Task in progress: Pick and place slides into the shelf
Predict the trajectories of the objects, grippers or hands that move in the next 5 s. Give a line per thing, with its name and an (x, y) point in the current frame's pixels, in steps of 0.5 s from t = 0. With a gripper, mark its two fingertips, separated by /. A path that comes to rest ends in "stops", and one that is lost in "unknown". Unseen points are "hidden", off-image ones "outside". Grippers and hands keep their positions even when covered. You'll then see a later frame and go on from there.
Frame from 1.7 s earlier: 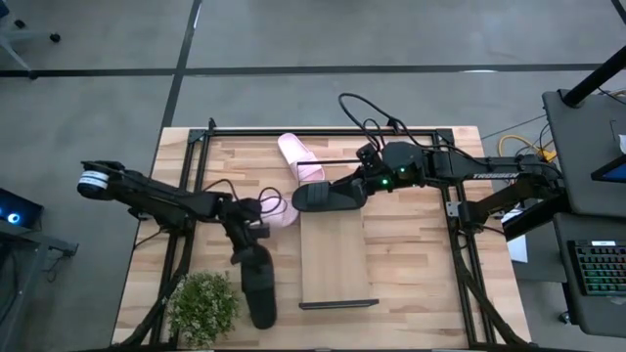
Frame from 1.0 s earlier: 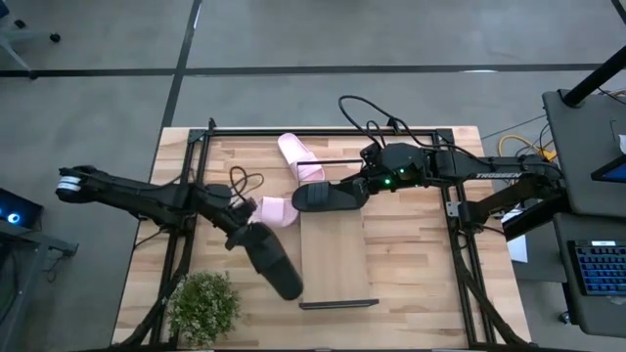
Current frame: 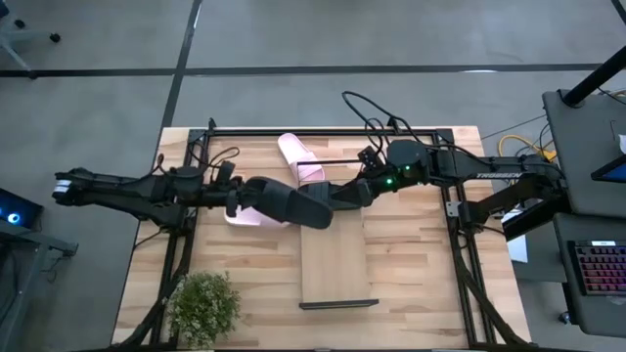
black slide sandal: (288, 202) (290, 199) (293, 195) (296, 194) (299, 193) (300, 191) (300, 191) (301, 191) (311, 189) (326, 201) (327, 211)
robot's left gripper: (269, 194)/(269, 194) (273, 182)/(273, 182) (274, 183)/(274, 183) (277, 184)/(277, 184) (279, 184)/(279, 184) (280, 183)/(280, 183) (280, 183)/(280, 183) (280, 183)/(280, 184) (281, 189)/(279, 194) (277, 180)/(269, 191) (279, 184)/(271, 195)
robot's right gripper: (332, 197)/(336, 192) (334, 213)/(338, 206) (338, 214)/(343, 206) (337, 210)/(341, 203) (336, 208)/(340, 202) (336, 205)/(339, 201) (336, 201)/(337, 200) (336, 200)/(337, 199) (344, 199)/(345, 198) (358, 206)/(360, 205) (361, 217)/(362, 216)

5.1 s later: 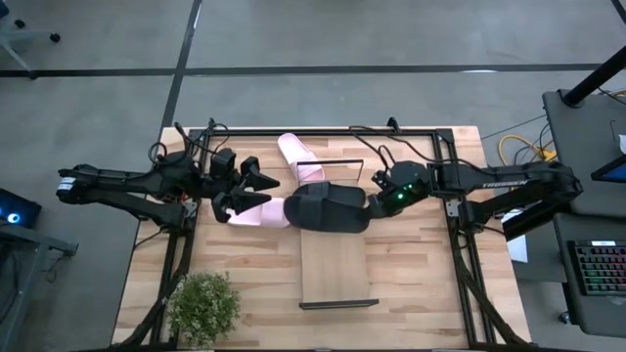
black slide sandal: (327, 213) (330, 222) (329, 224) (328, 226) (327, 227) (331, 221) stops

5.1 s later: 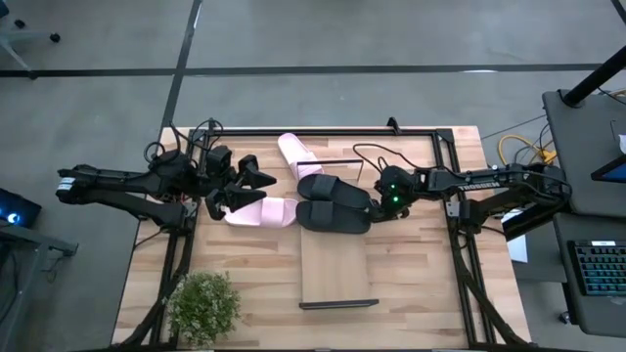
robot's left gripper: (276, 181)/(267, 192) (277, 182)/(269, 193) (277, 182)/(268, 194) (281, 192)/(275, 203) (270, 195)/(271, 203) (266, 201)/(272, 205) (256, 198)/(266, 198) (253, 206)/(265, 208) (253, 208)/(264, 208) (259, 209)/(269, 209) (258, 210)/(268, 210)
robot's right gripper: (362, 222)/(371, 222) (355, 210)/(363, 211) (358, 210)/(366, 211) (363, 203)/(370, 203) (369, 191)/(374, 191) (371, 188)/(376, 189) (374, 187)/(377, 187) stops

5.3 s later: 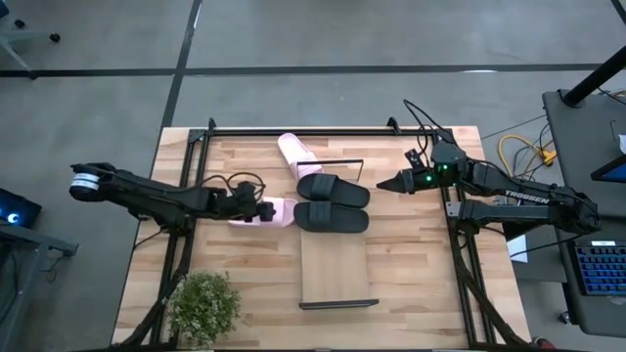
pink slide sandal: (262, 212) (263, 212) (264, 211) (256, 210) (255, 198) (268, 189) (285, 190) (298, 193) (307, 193) stops
robot's left gripper: (264, 211)/(275, 211) (269, 213)/(276, 213) (272, 212)/(273, 212) (262, 211)/(262, 211) (259, 198)/(259, 198) (269, 187)/(269, 187) (288, 190)/(288, 190) (303, 194)/(303, 194) (310, 193)/(310, 193) stops
robot's right gripper: (376, 186)/(379, 187) (376, 185)/(378, 186) (376, 185)/(378, 186) (376, 185)/(378, 186) (376, 185)/(378, 186) (375, 181)/(376, 183) (368, 189)/(369, 191) (358, 189)/(358, 190) stops

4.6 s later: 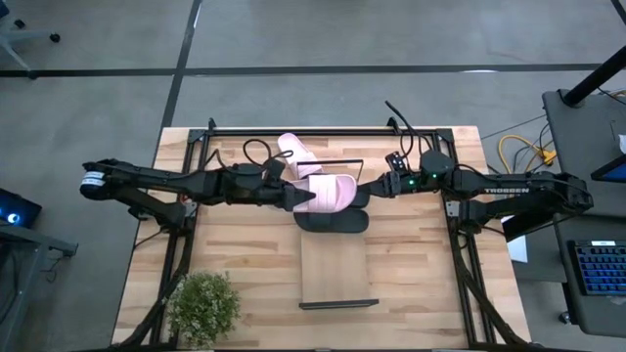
pink slide sandal: (310, 194) (311, 194) (308, 193) (310, 192) (311, 192) (316, 192) (322, 194) (324, 204) (328, 219) (332, 231) (332, 248)
robot's left gripper: (314, 194)/(314, 194) (315, 194)/(315, 194) (315, 194)/(315, 194) (315, 194)/(315, 194) (313, 198)/(313, 198) (314, 191)/(314, 195) (304, 177)/(302, 187) (293, 175)/(290, 187) (285, 174)/(283, 186) stops
robot's right gripper: (356, 188)/(356, 189) (352, 190)/(353, 191) (337, 190)/(339, 189) (338, 187)/(339, 187) (339, 188)/(339, 188) (342, 184)/(342, 184) (354, 185)/(354, 185) (354, 199)/(354, 199) (357, 217)/(358, 217) (363, 227)/(363, 228) (361, 244)/(362, 244)

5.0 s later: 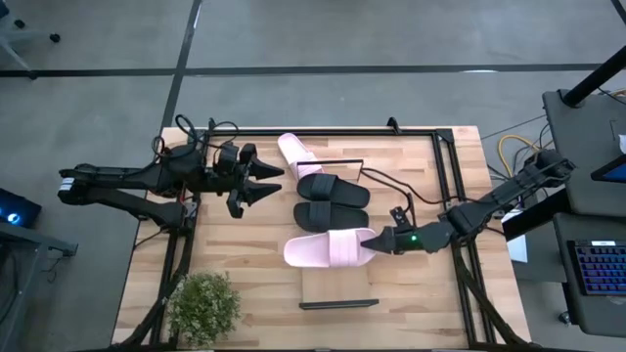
pink slide sandal: (332, 248) (337, 259) (342, 269) (344, 273) (338, 277) (333, 283) (334, 285) (337, 285) stops
robot's right gripper: (361, 244)/(362, 244) (367, 255)/(367, 256) (371, 263)/(372, 263) (374, 267)/(374, 267) (365, 273)/(365, 273) (360, 280)/(360, 281) (363, 283)/(363, 283) (364, 282)/(364, 282) stops

